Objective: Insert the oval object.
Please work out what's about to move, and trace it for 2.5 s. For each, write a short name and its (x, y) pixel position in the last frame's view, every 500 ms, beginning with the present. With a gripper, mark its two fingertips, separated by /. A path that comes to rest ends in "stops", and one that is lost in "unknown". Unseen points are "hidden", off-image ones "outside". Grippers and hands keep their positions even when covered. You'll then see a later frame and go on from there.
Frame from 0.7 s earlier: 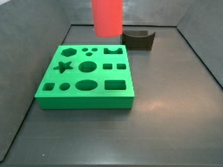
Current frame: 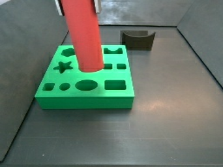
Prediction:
red oval peg: (84, 31) (80, 38) (80, 50) (81, 57) (80, 65) (79, 70)
robot gripper: (62, 15)/(98, 13) (61, 26)/(94, 26) (62, 42)/(93, 44) (64, 50)/(95, 53) (65, 58)/(95, 62) (66, 64)/(94, 69)

